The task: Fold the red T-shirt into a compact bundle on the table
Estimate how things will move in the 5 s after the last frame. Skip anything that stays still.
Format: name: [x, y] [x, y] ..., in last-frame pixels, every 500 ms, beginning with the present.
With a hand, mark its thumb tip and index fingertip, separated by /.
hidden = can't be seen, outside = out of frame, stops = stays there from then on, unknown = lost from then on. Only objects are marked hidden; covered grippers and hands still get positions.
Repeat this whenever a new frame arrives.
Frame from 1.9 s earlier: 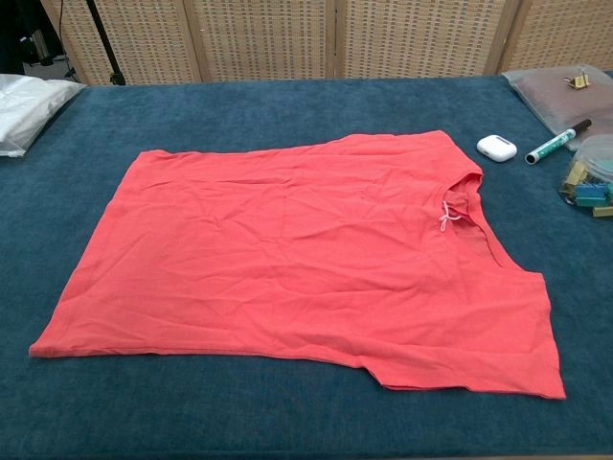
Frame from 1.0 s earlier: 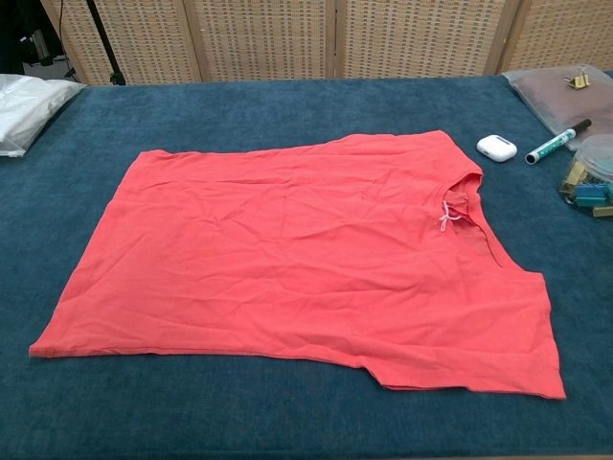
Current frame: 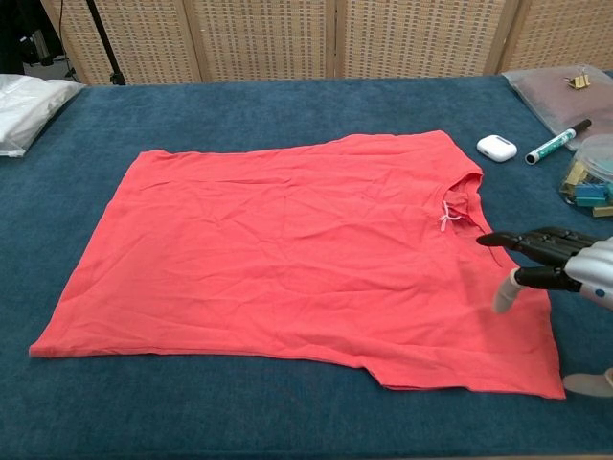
left robot hand: outside outside outside outside outside outside [13, 352]/[43, 302] [39, 361]/[71, 316] [54, 356]/[81, 322] [61, 344]/[84, 324] [58, 336]/[72, 328]
right robot hand: [565, 382]/[499, 310] [537, 401]/[468, 331] [528, 401]/[461, 327] [508, 336]/[472, 322] [514, 339]/[488, 327] [518, 337]/[500, 327] [521, 329]/[503, 320] [521, 324]/[504, 315] stops

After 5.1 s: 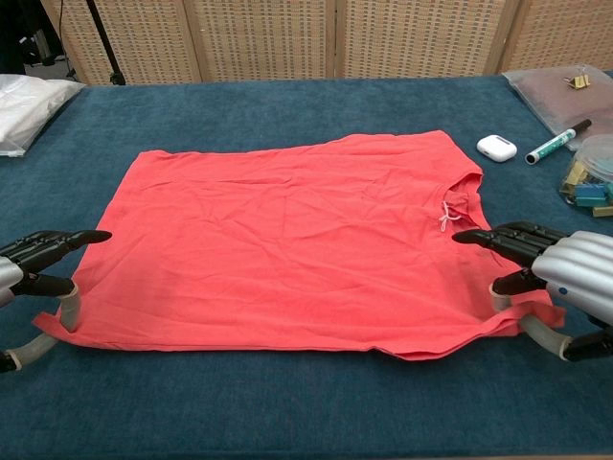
red T-shirt: [306, 252] [305, 263] [306, 305] [308, 340] [308, 348] [319, 300] [324, 264] [323, 249] stops
left robot hand: [57, 334]/[69, 329] [46, 341]/[57, 334] [8, 393]/[21, 387] [1, 452]/[2, 447] [0, 458]/[0, 450] [36, 325]/[43, 316] [83, 236]/[92, 226] [110, 213]/[118, 204] [118, 215]/[124, 204] [116, 221]/[134, 173] [110, 218]/[133, 158]
right robot hand: [521, 321]/[504, 314] [529, 344]/[509, 340] [576, 378]/[551, 383] [609, 429]/[606, 434] [611, 424]/[611, 428] [578, 291]/[571, 287] [529, 198]/[519, 194] [500, 178]/[490, 175] [489, 181]/[480, 177] [486, 181]/[478, 177] [485, 191]/[474, 167]

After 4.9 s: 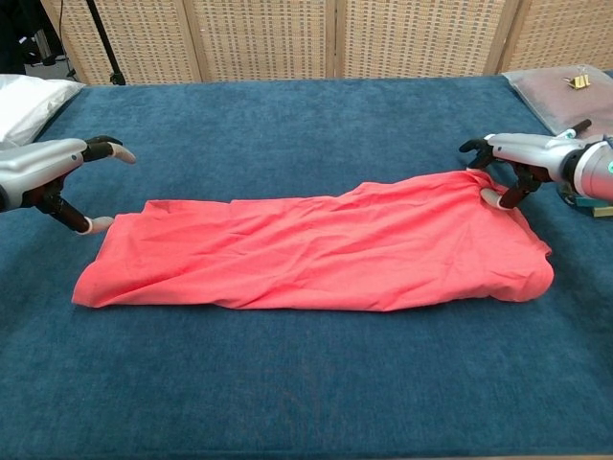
red T-shirt: [324, 246] [324, 246] [324, 246] [324, 246] [324, 246] [322, 248] [321, 247] [225, 241] [94, 234] [57, 233] [103, 229]
left robot hand: [112, 220]/[134, 161] [96, 205]/[125, 142] [97, 211]/[140, 159] [106, 227]/[153, 189] [117, 236]/[158, 206] [118, 237]/[141, 220] [116, 229]/[130, 218] [39, 203]/[43, 192] outside outside [23, 132]/[37, 123]
right robot hand: [482, 193]/[472, 176] [506, 182]/[483, 110] outside outside outside outside outside outside outside outside outside

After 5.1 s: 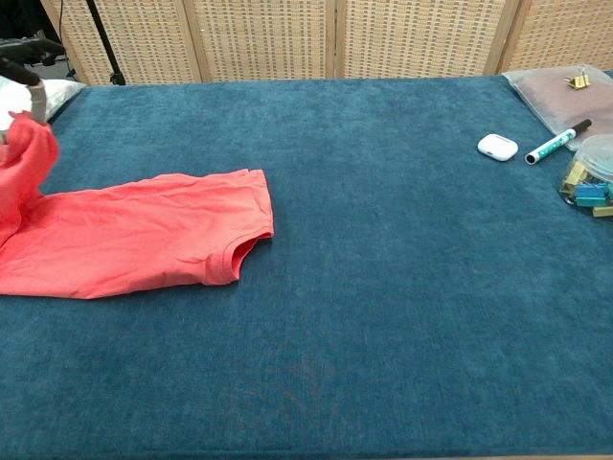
red T-shirt: [110, 228] [149, 227] [158, 228] [158, 231] stops
left robot hand: [23, 132]/[37, 123] [161, 149]/[170, 144] [215, 163]/[221, 158] [238, 174]/[278, 110] [149, 175]/[189, 107] [136, 187]/[170, 140] [141, 194]/[170, 168] [159, 196]/[180, 177] [158, 182]/[172, 168] [182, 181]/[202, 179] [209, 200]/[239, 194]

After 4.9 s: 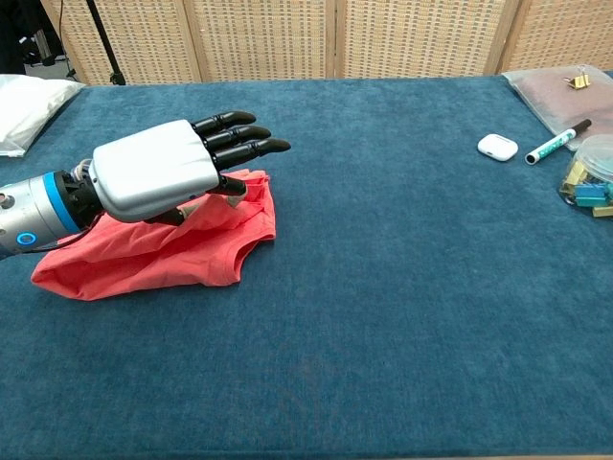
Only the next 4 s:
left robot hand: [206, 202]/[231, 205] [220, 193]/[273, 148] [230, 226]/[298, 149] [225, 223]/[287, 127] [216, 185]/[267, 89] [258, 216]/[317, 134] [269, 222]/[328, 140] [150, 170]/[196, 85] [0, 105]/[31, 19]

